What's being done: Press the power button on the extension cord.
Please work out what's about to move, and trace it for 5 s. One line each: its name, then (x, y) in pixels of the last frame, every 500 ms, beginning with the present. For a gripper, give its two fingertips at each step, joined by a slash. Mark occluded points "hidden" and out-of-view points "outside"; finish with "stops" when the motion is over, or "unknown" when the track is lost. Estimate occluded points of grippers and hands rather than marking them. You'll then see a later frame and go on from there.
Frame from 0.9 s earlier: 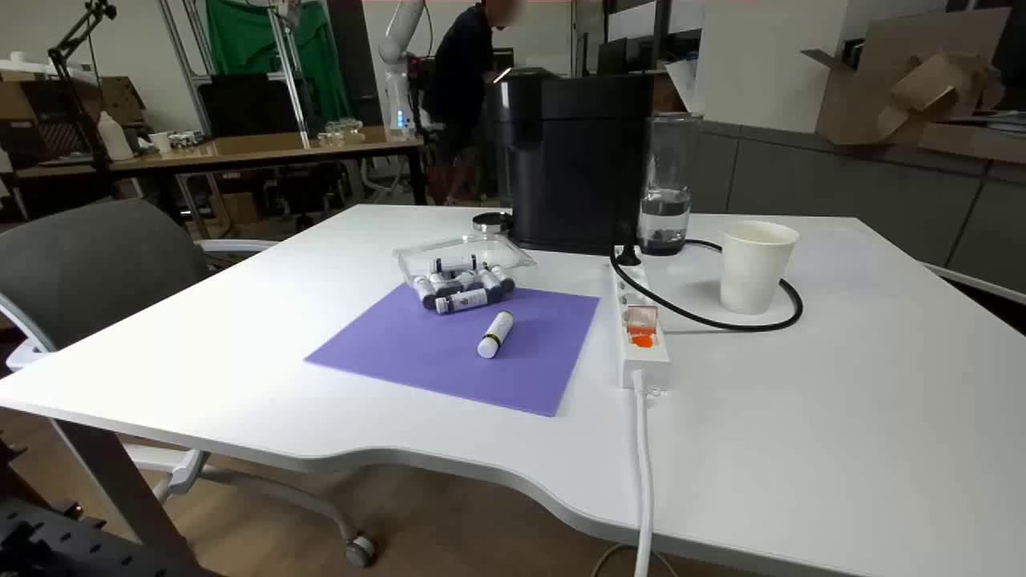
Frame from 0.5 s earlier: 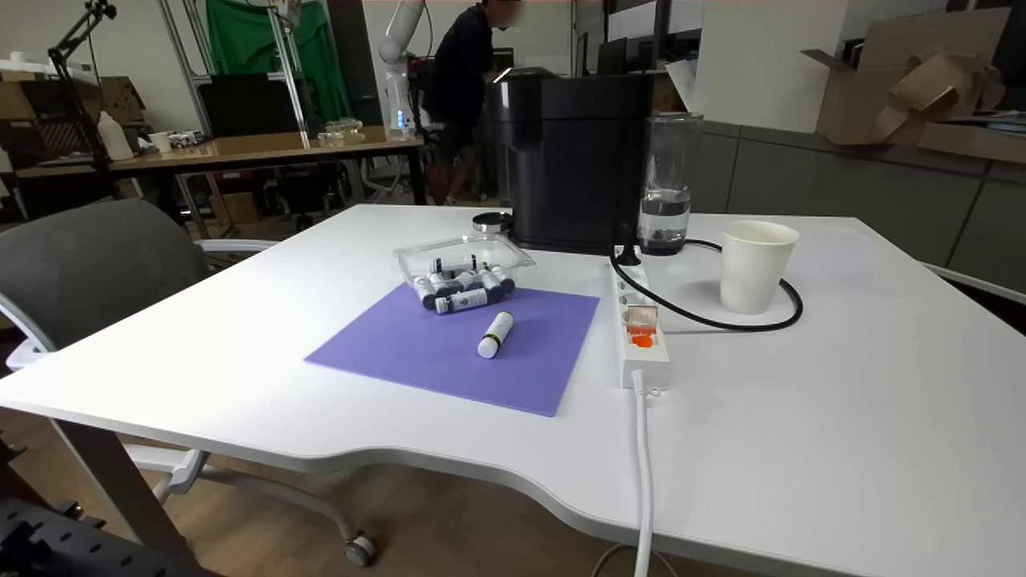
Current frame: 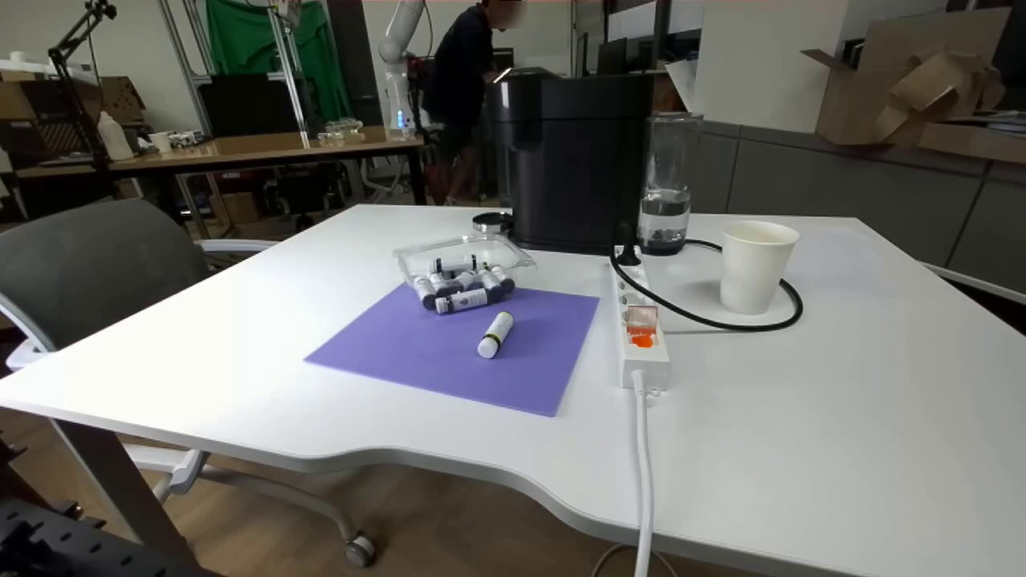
gripper: outside outside outside/(448, 12) (619, 67)/(502, 69) (628, 81)/(510, 86) (720, 139)/(604, 150) (718, 207)/(628, 216) (657, 276)/(620, 276) (632, 297)/(631, 297) (633, 297)/(632, 297) (632, 318)/(632, 318)

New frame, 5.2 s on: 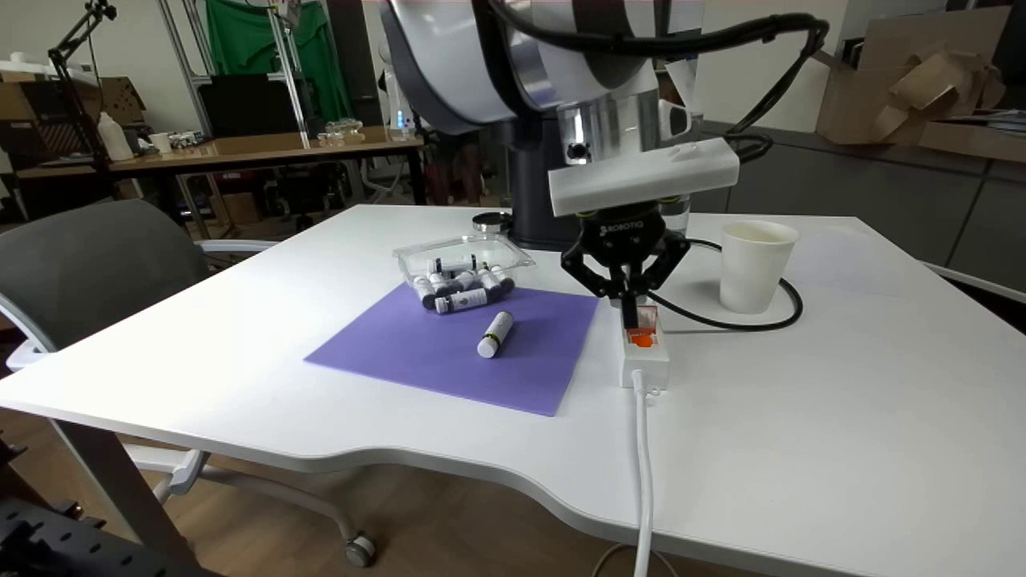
gripper: (633, 324)/(632, 324) (639, 336)/(639, 336) (639, 327)/(639, 327) (640, 329)/(639, 328) (656, 341)/(655, 341) (657, 340)/(657, 340) (648, 337)/(647, 337) (653, 338)/(652, 338) (663, 344)/(662, 344) (664, 345)/(663, 345) (647, 340)/(646, 340)

